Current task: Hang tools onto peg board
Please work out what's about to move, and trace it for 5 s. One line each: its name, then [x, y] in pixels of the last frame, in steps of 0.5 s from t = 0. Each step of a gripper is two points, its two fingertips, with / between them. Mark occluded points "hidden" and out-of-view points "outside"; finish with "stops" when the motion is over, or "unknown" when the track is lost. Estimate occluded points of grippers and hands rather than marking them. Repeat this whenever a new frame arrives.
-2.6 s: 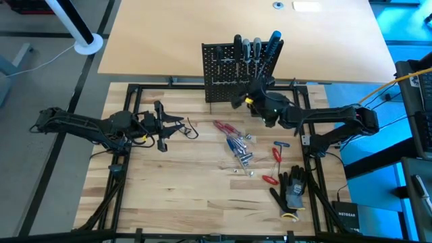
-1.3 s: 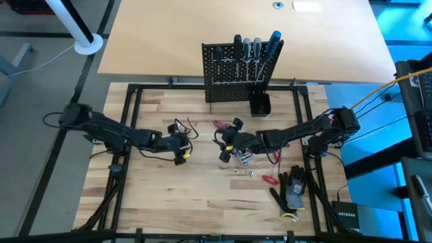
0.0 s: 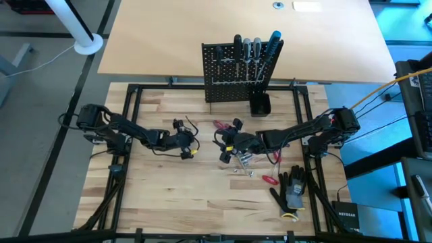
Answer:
safety glasses: [189, 129] [190, 137] [194, 144] [196, 147] [197, 148] [198, 148] [201, 151] [204, 155] [205, 157] [205, 158] [207, 153]
robot's left gripper: [194, 137]/[194, 138] [197, 145]/[197, 146] [197, 158]/[197, 158] [197, 159]/[197, 160] [198, 158]/[198, 159] [200, 158]/[199, 159] [200, 153]/[200, 157] [195, 134]/[195, 141] [205, 132]/[205, 138] [208, 143]/[208, 149] [197, 131]/[198, 136]
robot's right gripper: [213, 141]/[217, 133] [213, 146]/[216, 138] [204, 157]/[205, 148] [202, 161]/[201, 151] [201, 161]/[201, 154] [201, 160]/[201, 157] [201, 156]/[201, 156] [205, 164]/[205, 164] [205, 168]/[204, 168] [205, 168]/[205, 167] [205, 160]/[205, 160]

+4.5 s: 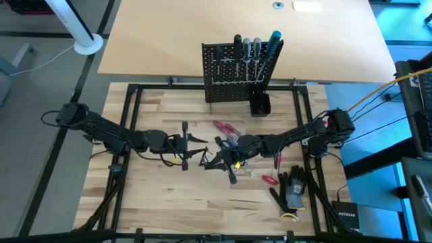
safety glasses: [205, 158] [207, 153] [217, 104] [222, 79] [224, 78] [224, 77] [223, 76] [223, 74] stops
robot's left gripper: [208, 143]/[208, 149] [197, 131]/[198, 136] [186, 131]/[187, 135] stops
robot's right gripper: [205, 168]/[205, 167] [205, 160]/[205, 160] [214, 105]/[214, 105] [222, 80]/[222, 79] [224, 81]/[224, 80] [223, 77]/[224, 77] [223, 78]/[223, 78] [222, 75]/[222, 74] [219, 77]/[220, 76] [220, 78]/[220, 77] [224, 74]/[224, 74]

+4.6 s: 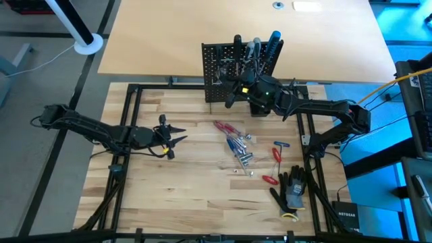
robot's right gripper: [220, 77]/[220, 76] [224, 74]/[224, 74] [226, 70]/[226, 70] [221, 76]/[222, 75] [224, 72]/[224, 72] [223, 73]/[223, 73] [223, 74]/[224, 74] [222, 76]/[226, 73] [225, 74]/[228, 71] [226, 78]/[230, 74] [229, 131]/[231, 126]

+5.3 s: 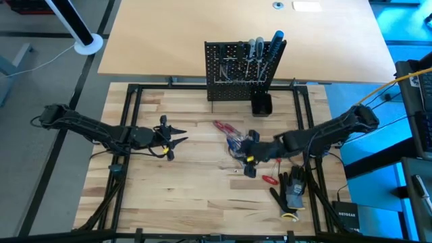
blue-handled screwdriver: [236, 153] [236, 153] [236, 153] [236, 153] [236, 153] [236, 153] [236, 153] [234, 152] [230, 145] [224, 137] [220, 129]
robot's left gripper: [187, 132]/[188, 137] [189, 135]/[190, 140] [189, 135]/[190, 140] [189, 135]/[190, 140] [189, 135]/[190, 140] [189, 135]/[190, 140] [189, 135]/[190, 140] [189, 135]/[190, 140] [189, 135]/[190, 140] [190, 130]/[193, 139] [206, 131]/[208, 141]
robot's right gripper: [235, 157]/[236, 152] [235, 151]/[236, 146] [234, 154]/[237, 149] [232, 151]/[238, 145] [232, 152]/[237, 146] [232, 151]/[237, 145] [232, 150]/[236, 145] [233, 149]/[236, 145] [229, 144]/[232, 141] [226, 135]/[229, 130] [217, 131]/[219, 126]

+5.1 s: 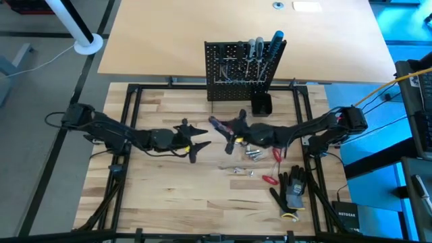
blue-handled screwdriver: [219, 127] [217, 128] [217, 128] [217, 129] [217, 126] [216, 110] [213, 93] [213, 86] [217, 84] stops
robot's left gripper: [209, 132]/[211, 141] [221, 131]/[224, 141] [224, 129]/[226, 135] [225, 131]/[225, 132] [223, 130]/[223, 130] [218, 113]/[218, 113] [215, 97]/[215, 97] [216, 93]/[216, 93] [221, 92]/[221, 92] [222, 91]/[222, 91] [221, 88]/[221, 88]
robot's right gripper: [215, 127]/[218, 123] [213, 129]/[214, 123] [213, 129]/[214, 123] [213, 129]/[214, 123] [215, 131]/[217, 121] [232, 132]/[234, 121] stops

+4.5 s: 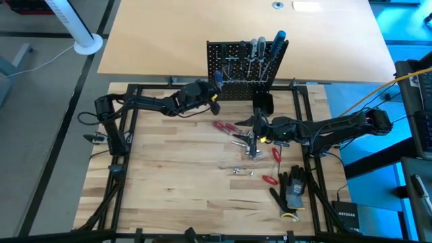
robot's left gripper: [222, 91]/[222, 91] [221, 88]/[221, 88] [221, 88]/[221, 88] [220, 89]/[220, 89] [219, 90]/[222, 93] [212, 87]/[216, 92] [203, 109]/[205, 116] [195, 130]/[196, 137] stops
robot's right gripper: [233, 134]/[235, 124] [233, 134]/[234, 124] [233, 134]/[234, 124] [233, 134]/[234, 124] [233, 135]/[235, 125] [233, 135]/[235, 125] [233, 135]/[235, 125] [233, 124]/[237, 114] [230, 94]/[236, 86] [229, 85]/[236, 77] [232, 80]/[234, 78]

